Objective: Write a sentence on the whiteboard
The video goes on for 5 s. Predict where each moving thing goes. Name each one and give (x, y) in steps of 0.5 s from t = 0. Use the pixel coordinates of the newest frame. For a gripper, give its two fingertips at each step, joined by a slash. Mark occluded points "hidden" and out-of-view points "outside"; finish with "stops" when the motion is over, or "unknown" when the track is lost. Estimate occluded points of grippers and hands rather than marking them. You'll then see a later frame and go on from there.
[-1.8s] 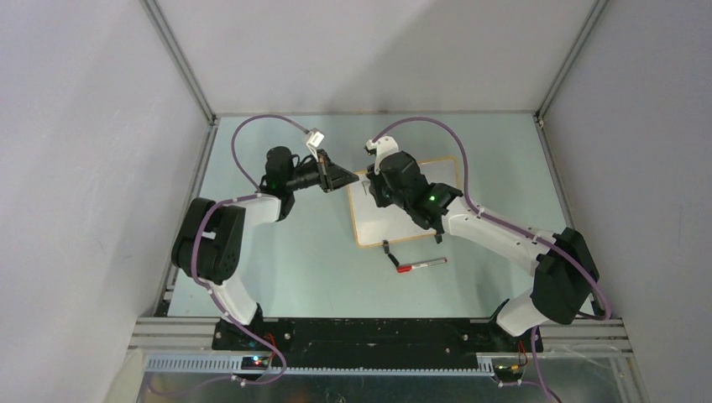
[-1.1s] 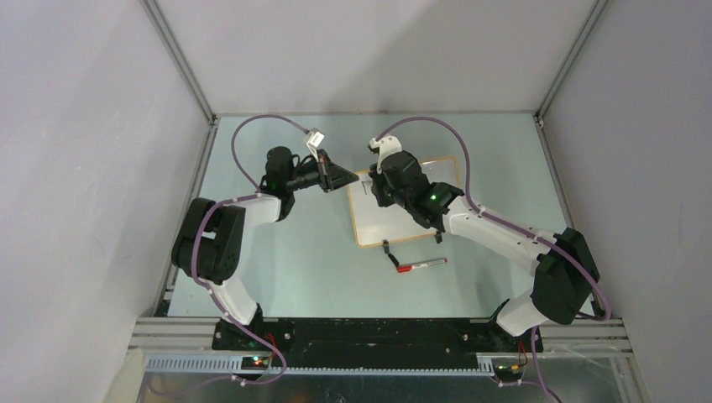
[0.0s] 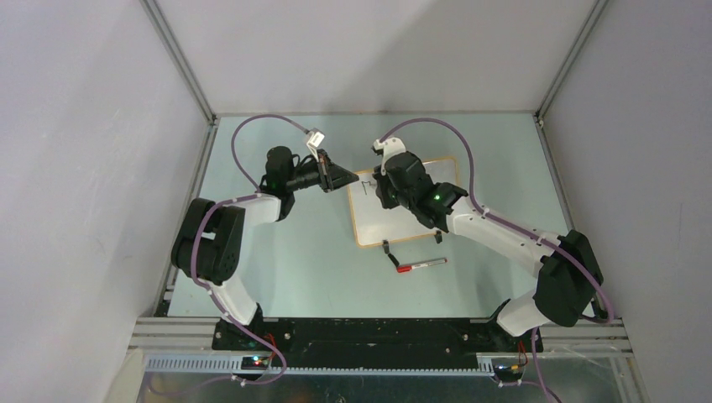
black-ink marker: (379, 187) (378, 191) (377, 192) (377, 193) (379, 195) (386, 195) (394, 189) stops
robot's right gripper: (379, 191)/(382, 190) (377, 195)/(379, 194) (376, 196)/(379, 195) (376, 196)/(379, 195) (380, 198)/(382, 197) (384, 199)/(386, 198) (388, 184)/(390, 183) (392, 181)/(395, 180) (396, 193)/(399, 192) stops

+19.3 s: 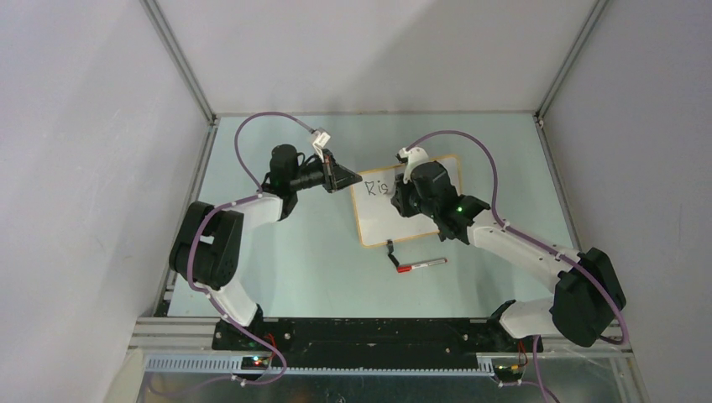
black-ink marker: (397, 198) (402, 194) stops
robot's right gripper: (394, 200)/(396, 199) (399, 194)/(402, 193) stops

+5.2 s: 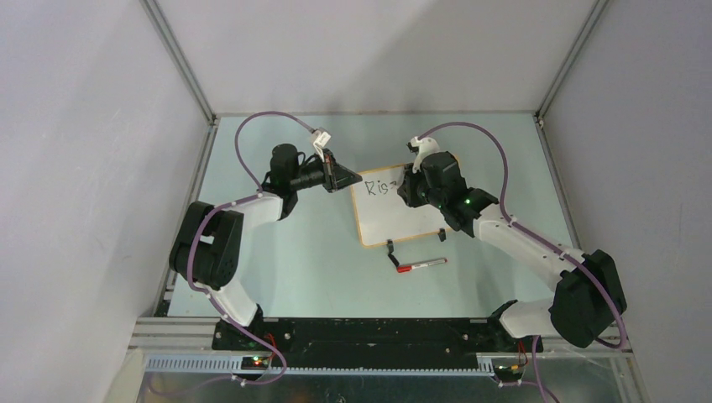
black-ink marker: (403, 189) (403, 193) (405, 194) (407, 195) (411, 194) (414, 195) (418, 198) stops
robot's left gripper: (361, 178)/(361, 178) (361, 178)/(361, 178) (361, 178)/(361, 178) (361, 178)/(361, 178) (361, 178)/(361, 178) (361, 177)/(362, 178) (358, 176)/(362, 179) (355, 178)/(360, 180) (349, 178)/(356, 180) (341, 177)/(350, 180) (343, 176)/(351, 179)
robot's right gripper: (400, 190)/(403, 189) (401, 193)/(403, 193) (403, 195)/(405, 194) (406, 196)/(408, 195) (408, 194)/(410, 194) (412, 194)/(414, 193) (415, 197)/(417, 196) stops

